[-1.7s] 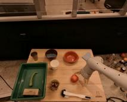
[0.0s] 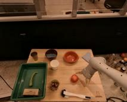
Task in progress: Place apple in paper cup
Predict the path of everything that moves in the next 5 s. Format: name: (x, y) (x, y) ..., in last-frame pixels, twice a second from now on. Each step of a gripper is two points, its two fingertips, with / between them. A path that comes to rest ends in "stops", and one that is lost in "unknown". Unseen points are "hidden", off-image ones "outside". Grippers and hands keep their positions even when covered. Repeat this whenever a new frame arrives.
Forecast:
red apple: (74, 78) (74, 78) (74, 78) (75, 78) (75, 77) (76, 76) (76, 74) (76, 73) (74, 72) (72, 71) (70, 70)
robot's right gripper: (86, 86)/(77, 75) (84, 85)/(74, 75) (81, 85)/(71, 75) (77, 83)/(71, 78) (75, 80)/(74, 79) (76, 79)/(75, 78) (76, 78)/(76, 77) (75, 73)/(74, 73) (73, 70)/(72, 70) (70, 68)/(70, 67) (67, 66)/(66, 66)

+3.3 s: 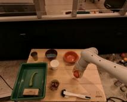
red apple: (77, 74) (75, 73) (73, 72) (71, 71) (69, 69) (67, 68) (65, 67) (64, 66) (62, 65) (60, 64) (58, 63)
robot's right gripper: (76, 74)/(75, 74) (74, 71)/(73, 71) (71, 69)/(70, 68) (68, 67)/(67, 66) (64, 66)/(63, 66) (61, 65)/(60, 65) (59, 65)/(58, 64) (57, 64)/(57, 64) (57, 64)/(56, 64) stops

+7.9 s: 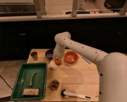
red apple: (58, 62) (57, 61) (56, 61) (55, 61) (54, 60) (54, 61) (54, 62) (54, 63) stops
robot's right gripper: (56, 63)/(56, 63) (56, 63)/(55, 62) (55, 62)/(54, 62) (54, 62)/(53, 61) (53, 62)/(52, 61) (54, 63)/(49, 61) (58, 64)/(46, 60) (59, 64)/(45, 60) stops

